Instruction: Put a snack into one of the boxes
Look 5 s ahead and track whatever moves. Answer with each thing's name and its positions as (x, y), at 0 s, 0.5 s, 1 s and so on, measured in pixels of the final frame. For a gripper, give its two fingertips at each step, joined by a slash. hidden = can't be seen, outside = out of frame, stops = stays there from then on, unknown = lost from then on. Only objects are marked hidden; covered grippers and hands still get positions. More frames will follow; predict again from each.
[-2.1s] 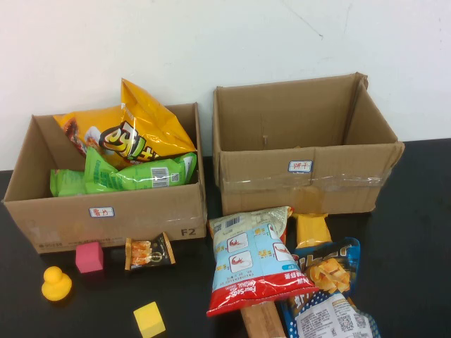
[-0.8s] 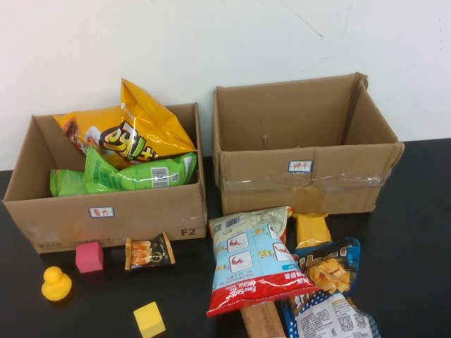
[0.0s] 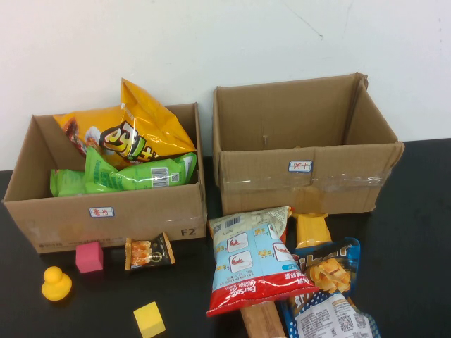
small black and gold snack packet: (149, 253) (149, 253) (149, 253) (149, 253) (149, 253) (149, 253) (149, 253) (153, 252) (162, 253) (170, 255) (170, 255)
robot's left gripper: outside outside outside outside (63, 211)/(83, 215) (104, 220)/(135, 218) (132, 215)/(161, 213) (139, 225)/(166, 224) (160, 228)/(161, 228) (169, 223)/(169, 223) (137, 224)/(172, 234)

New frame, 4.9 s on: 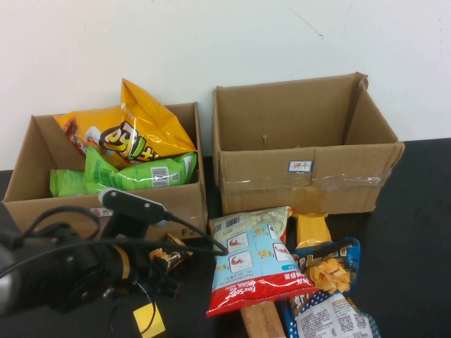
small black and gold snack packet: (170, 255) (170, 256) (178, 268) (178, 263) (307, 158) hidden hidden hidden hidden hidden hidden
robot's left gripper: (145, 229)/(164, 233) (155, 214)/(189, 232) (172, 223)/(191, 233) (175, 219)/(181, 221) (290, 94)/(297, 97) (275, 40)/(292, 44) (242, 70)/(269, 78) (262, 188)/(272, 197) (289, 244)/(302, 294) (292, 228)/(300, 275) (287, 229)/(295, 265)

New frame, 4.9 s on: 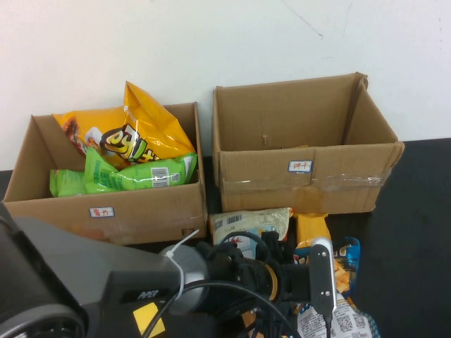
red and light blue snack bag: (252, 258) (249, 256) (266, 234) (291, 177) (178, 130) (66, 83) (59, 143) (66, 163) stops
robot's left gripper: (288, 223)/(296, 268) (283, 239)/(284, 240) (280, 148)/(281, 148) (293, 71)/(293, 71) outside outside (57, 59)/(57, 59) (39, 87)/(75, 91) outside outside outside

